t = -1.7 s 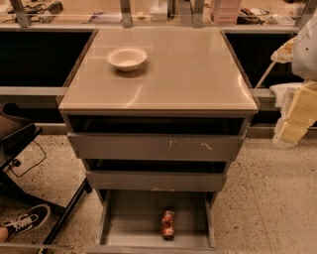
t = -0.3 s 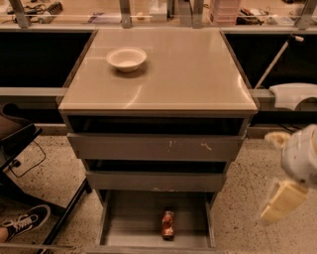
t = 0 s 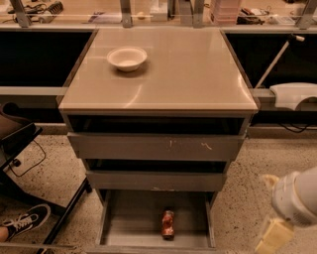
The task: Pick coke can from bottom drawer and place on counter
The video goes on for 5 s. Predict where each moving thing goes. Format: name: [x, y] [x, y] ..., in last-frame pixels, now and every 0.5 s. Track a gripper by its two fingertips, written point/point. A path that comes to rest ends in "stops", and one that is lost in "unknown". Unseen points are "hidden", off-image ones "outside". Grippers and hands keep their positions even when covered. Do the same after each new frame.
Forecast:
robot gripper: [257, 252]/[262, 178] [253, 252]/[258, 207] [245, 252]/[250, 217] [225, 249]/[232, 212] [184, 234]/[201, 198] [181, 235]/[198, 203] [178, 236]/[194, 208] [173, 235]/[191, 213] [171, 233]/[190, 216] [167, 235]/[187, 218] [159, 234]/[180, 220]

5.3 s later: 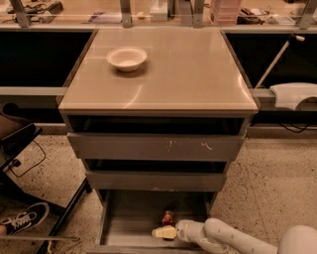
red coke can: [168, 225] [168, 225] [163, 221] [156, 218] [148, 216] [149, 216] [149, 216] [146, 218] [142, 219] [139, 220] [134, 217]
robot gripper: [153, 233]/[174, 221] [150, 232]/[172, 221] [140, 226]/[169, 215] [134, 224]/[164, 214] [123, 225]/[157, 213] [128, 221]/[160, 212] [130, 220]/[158, 212] [133, 217]/[152, 212] [137, 215]/[146, 212] [135, 214]/[143, 212] [129, 210]/[135, 208]

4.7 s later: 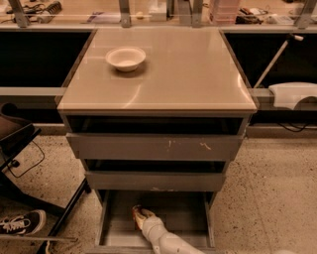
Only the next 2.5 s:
red coke can: [139, 219] [132, 215] [130, 215] [132, 209] hidden [132, 217]
robot gripper: [135, 211]/[142, 209] [126, 210]/[131, 208] [122, 211]/[128, 208] [125, 205]/[130, 203] [129, 182]/[133, 180] [131, 163]/[134, 161]

